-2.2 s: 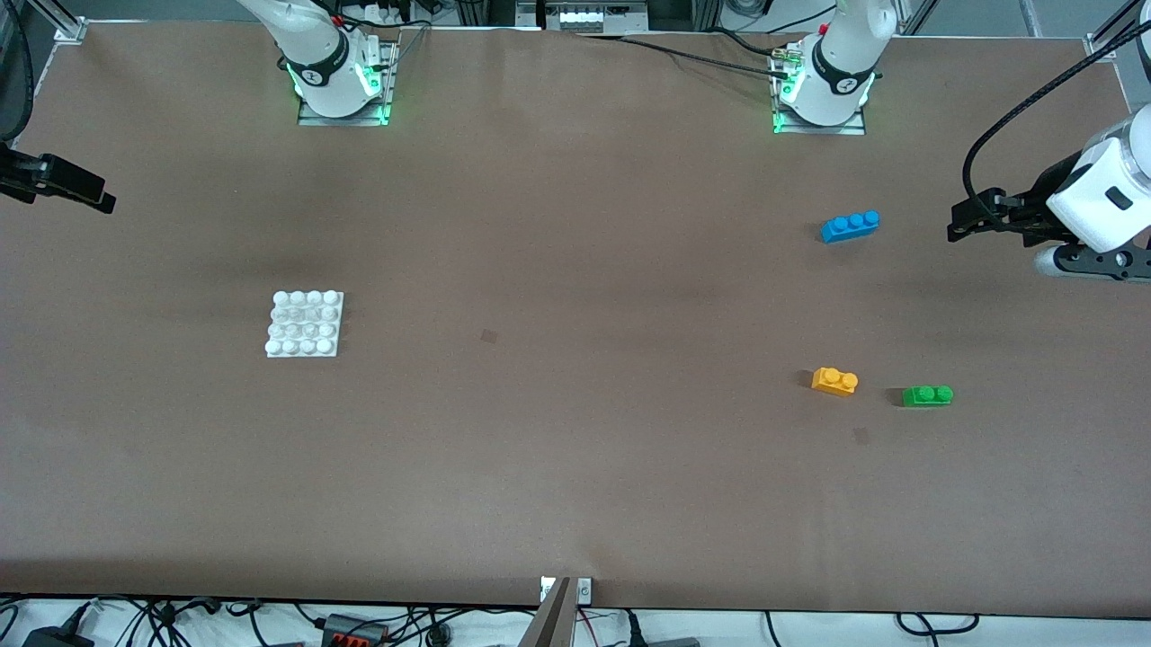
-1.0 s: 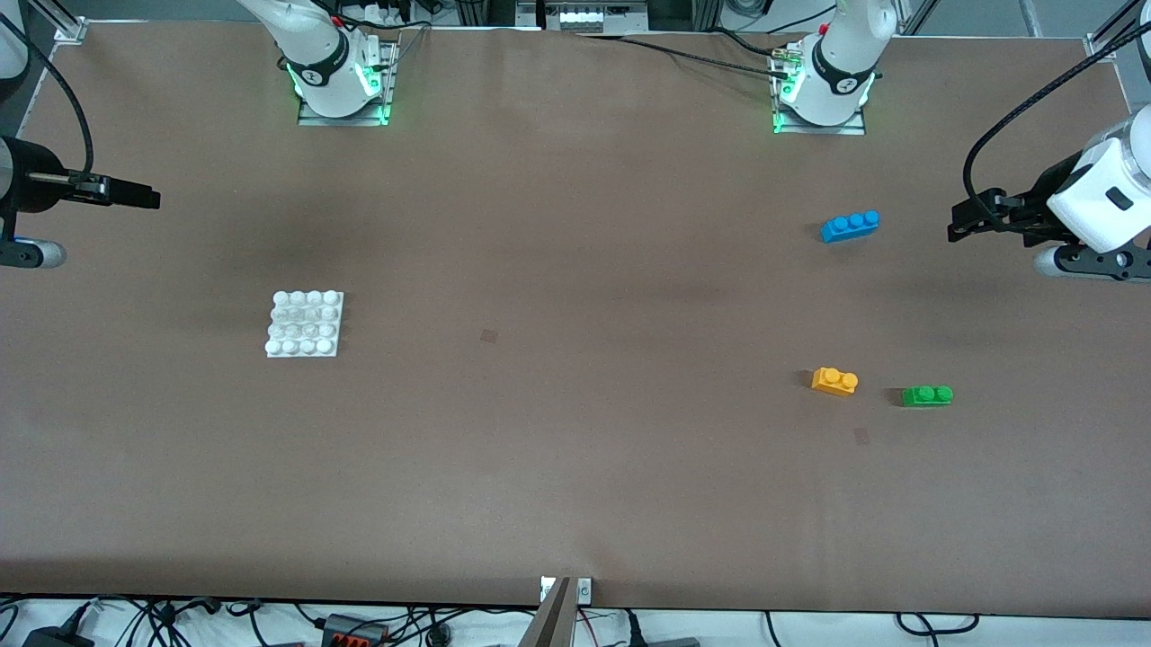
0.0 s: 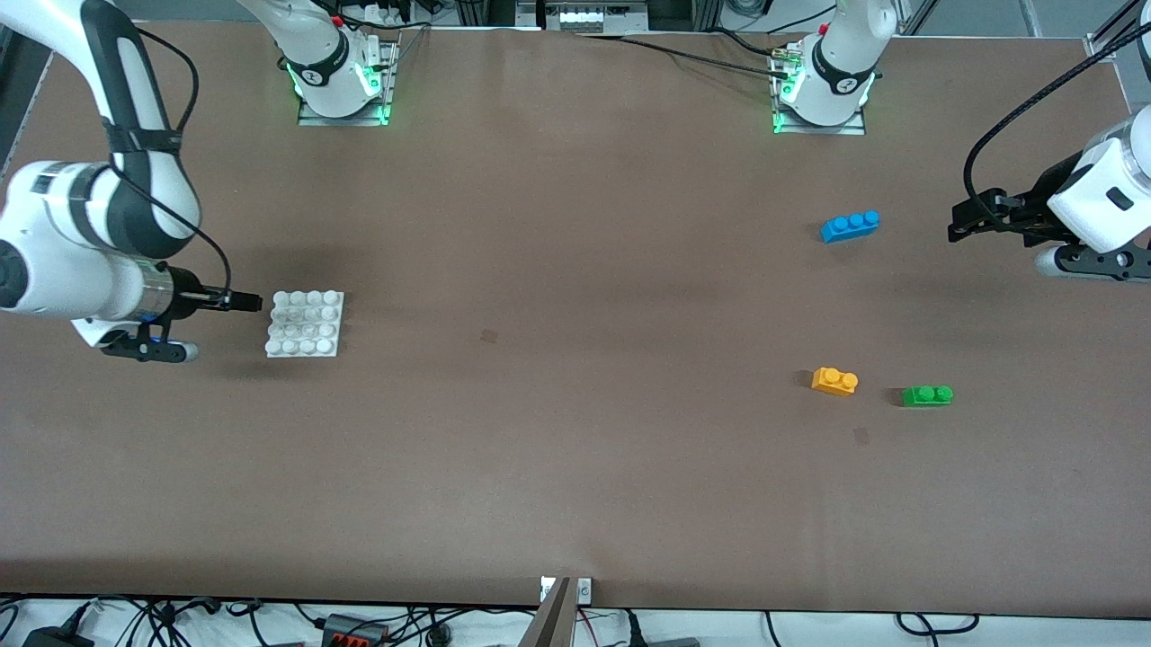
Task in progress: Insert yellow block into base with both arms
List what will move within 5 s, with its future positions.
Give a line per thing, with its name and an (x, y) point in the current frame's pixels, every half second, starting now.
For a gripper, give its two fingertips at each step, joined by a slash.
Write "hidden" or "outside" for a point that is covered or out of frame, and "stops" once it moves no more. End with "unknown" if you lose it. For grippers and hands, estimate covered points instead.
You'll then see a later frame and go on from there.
white studded base plate: (304, 323) (304, 323) (304, 323) (304, 323) (304, 323) (306, 323) (319, 323) (365, 317) (429, 310) (498, 311) (559, 310)
robot's right gripper: (206, 298)/(255, 303) (240, 304)/(284, 308) (267, 315)/(305, 317) (263, 321)/(301, 323) (270, 327)/(302, 328) (271, 327)/(302, 328) (279, 328)/(305, 329) (328, 327)/(356, 323) (395, 315)/(424, 313) (467, 315)/(495, 317) (535, 312)/(564, 315)

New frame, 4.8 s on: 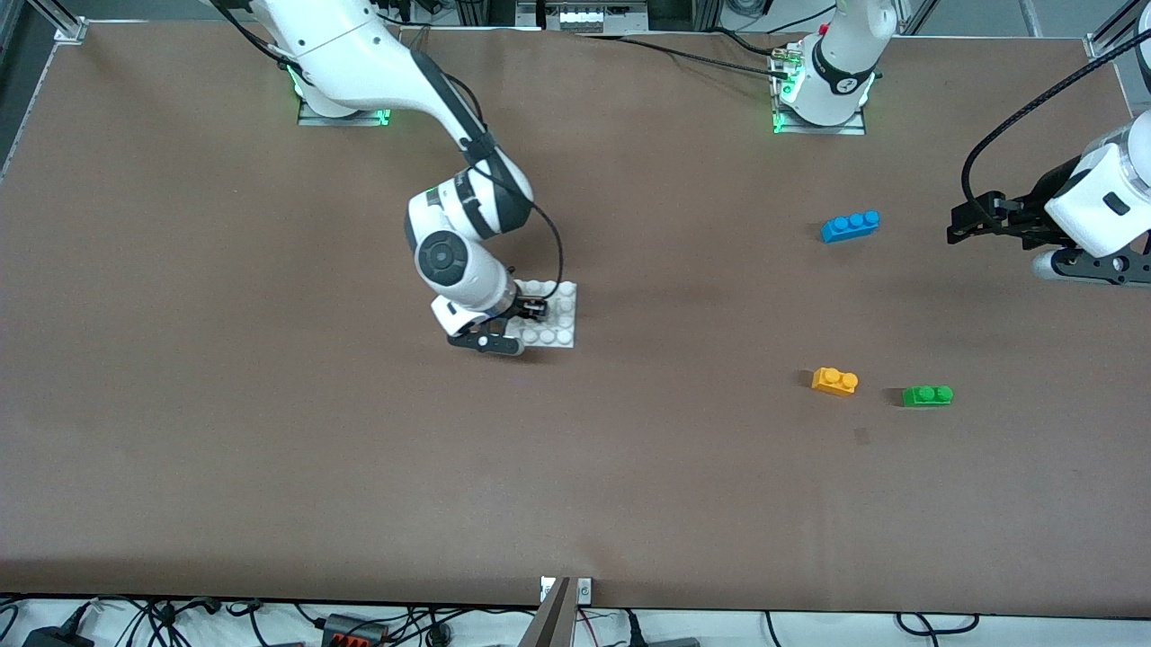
white studded base plate: (541, 313) (582, 306) (607, 302) stops
robot's left gripper: (950, 238)/(1019, 243) (945, 258)/(1010, 269) (894, 336)/(952, 349) (851, 358)/(902, 374) (842, 366)/(891, 381) (831, 370)/(879, 385) (821, 368)/(868, 383) (817, 370)/(864, 385) (813, 374)/(860, 389) (812, 376)/(857, 390) (816, 379)/(849, 389)
robot's right gripper: (506, 314)/(535, 318) (561, 308)/(590, 311) (575, 305)/(606, 306) (548, 316)/(595, 315) (414, 306)/(471, 302) (208, 278)/(274, 270) (40, 229)/(114, 227) (33, 194)/(110, 193) (32, 198)/(106, 198) (54, 206)/(128, 204) (53, 206)/(126, 204)

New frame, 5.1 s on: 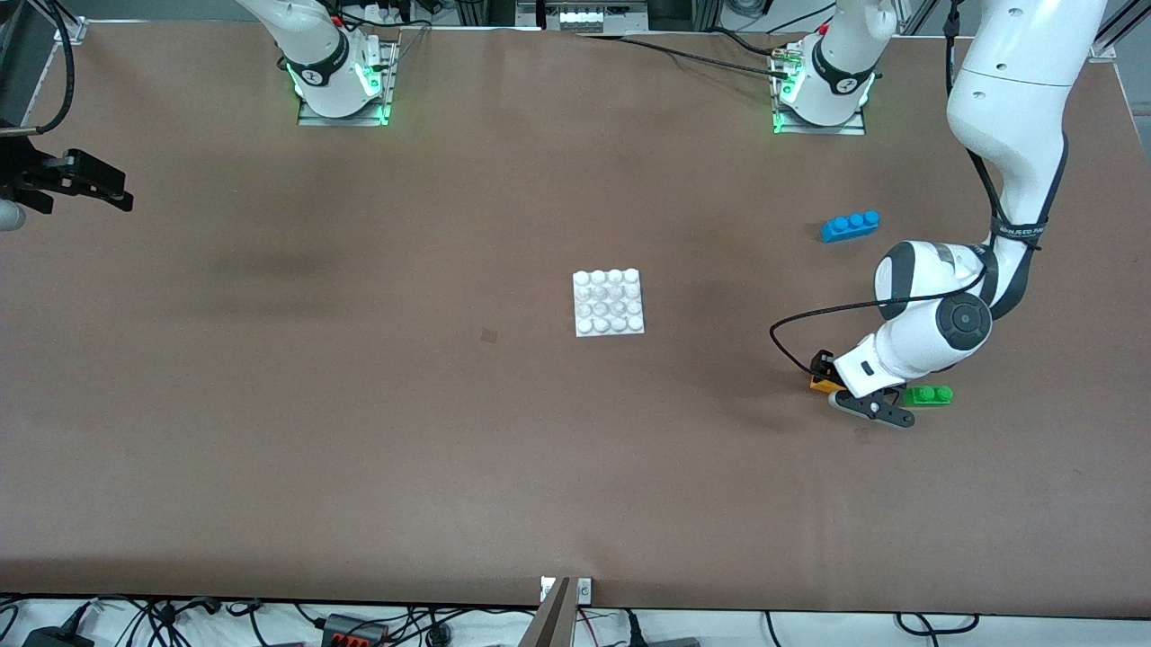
yellow block: (833, 379) (811, 363) (734, 318) hidden hidden hidden hidden hidden hidden hidden (615, 289)
robot's left gripper: (816, 379)/(848, 389) (792, 360)/(824, 370) (713, 316)/(748, 320) (625, 289)/(659, 289) (603, 292)/(635, 291) (597, 295)/(629, 293) (593, 291)/(626, 289) (594, 292)/(627, 290) (598, 295)/(630, 292) (599, 300)/(645, 293) (627, 318)/(676, 310)

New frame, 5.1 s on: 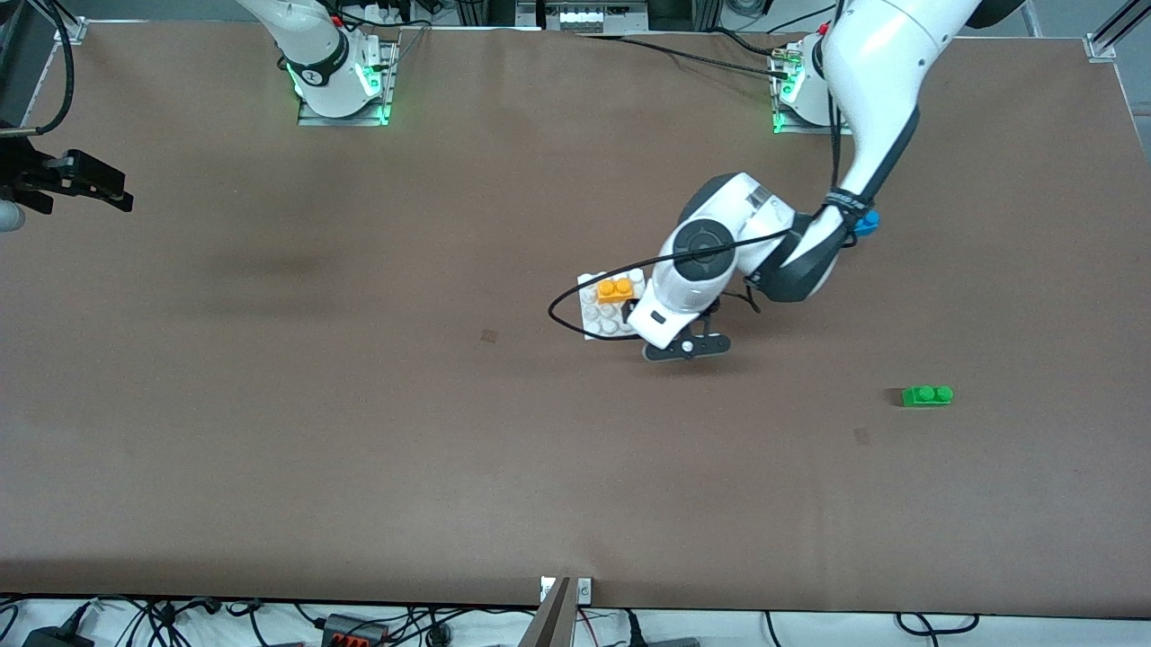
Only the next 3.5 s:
robot's left gripper: (641, 319)/(691, 313) (746, 327)/(801, 335) (877, 298)/(940, 305) (947, 250)/(1019, 259) (944, 250)/(1018, 254) stops

